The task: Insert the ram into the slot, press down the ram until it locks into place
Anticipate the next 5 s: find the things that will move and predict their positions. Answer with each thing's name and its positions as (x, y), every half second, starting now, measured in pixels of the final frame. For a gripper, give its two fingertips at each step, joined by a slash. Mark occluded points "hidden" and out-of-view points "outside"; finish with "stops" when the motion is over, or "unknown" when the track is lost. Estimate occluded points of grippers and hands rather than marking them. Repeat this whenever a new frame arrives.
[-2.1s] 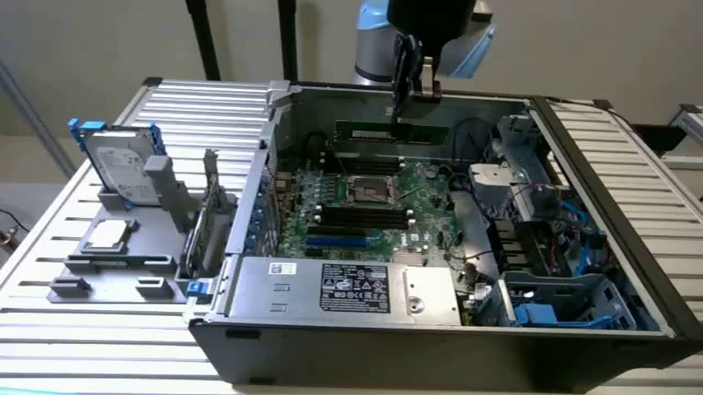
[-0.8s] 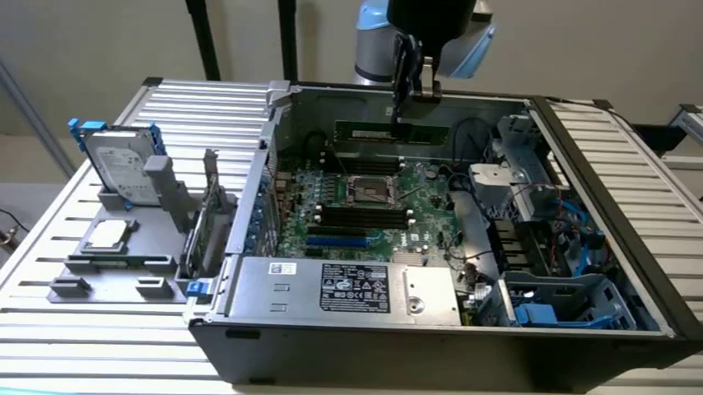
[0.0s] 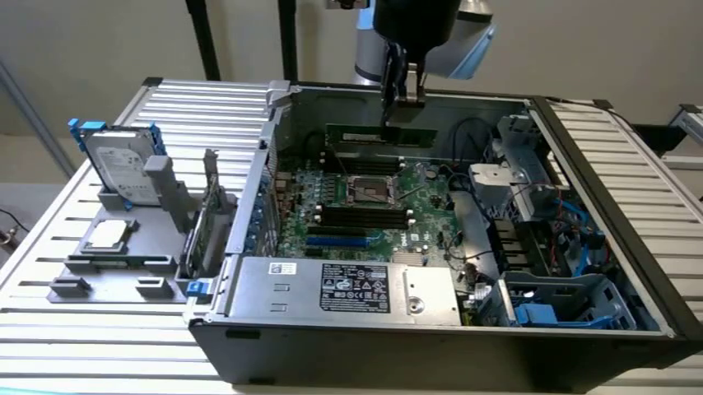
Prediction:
green RAM stick: (381, 136) (379, 140) (378, 146) (377, 151) (376, 156) (376, 161) (375, 166) (374, 170) (373, 174) (372, 178) (371, 182)
black robot gripper: (383, 135)/(384, 129) (382, 139)/(383, 134) (381, 145)/(382, 139) (380, 150)/(381, 144) (380, 155)/(381, 149) (379, 160)/(380, 154) (378, 165)/(379, 159) (377, 169)/(379, 164) (377, 173)/(378, 167) (376, 177)/(377, 171) (375, 181)/(377, 175)

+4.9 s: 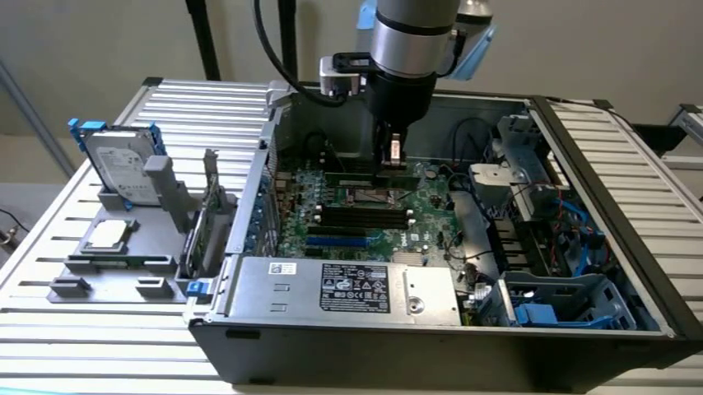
green RAM stick: (371, 181) (370, 186) (370, 189) (369, 193) (369, 197) (368, 201) (368, 204) stops
black robot gripper: (376, 180)/(377, 174) (375, 185)/(376, 179) (374, 188)/(375, 183) (373, 192)/(374, 186) (373, 196)/(374, 190) (373, 200)/(374, 195) (372, 203)/(373, 197) stops

